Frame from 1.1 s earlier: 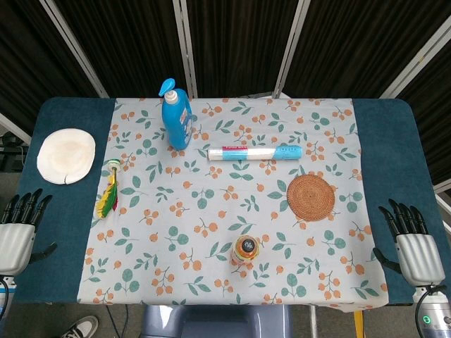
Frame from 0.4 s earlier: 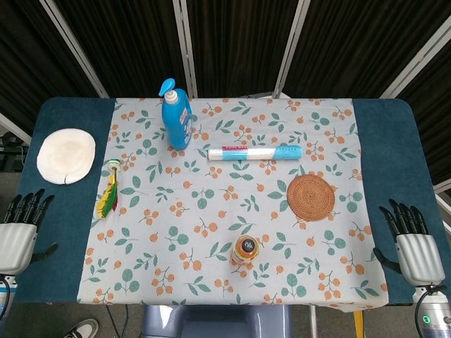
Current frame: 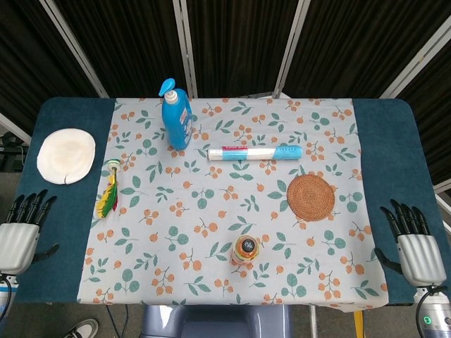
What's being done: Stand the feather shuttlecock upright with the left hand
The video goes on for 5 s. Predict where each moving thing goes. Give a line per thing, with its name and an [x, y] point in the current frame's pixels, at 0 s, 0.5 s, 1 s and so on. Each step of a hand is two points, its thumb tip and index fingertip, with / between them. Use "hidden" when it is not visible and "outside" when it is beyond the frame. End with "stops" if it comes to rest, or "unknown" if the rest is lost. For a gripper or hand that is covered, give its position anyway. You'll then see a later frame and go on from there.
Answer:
colorful feather shuttlecock: [109, 192] [109, 192] [109, 192] [109, 192] [109, 192] [109, 192] [109, 192] [112, 193] [120, 195] [133, 196] [147, 197]
left robot hand: [58, 246]/[56, 197] [63, 235]/[72, 202] [73, 223]/[89, 201] [92, 213]/[105, 200] [103, 210]/[113, 201] [109, 209]/[116, 201] [112, 208]/[116, 201] [114, 202]/[119, 197] [117, 196]/[124, 190] [123, 192]/[127, 185] [137, 193]/[139, 186]

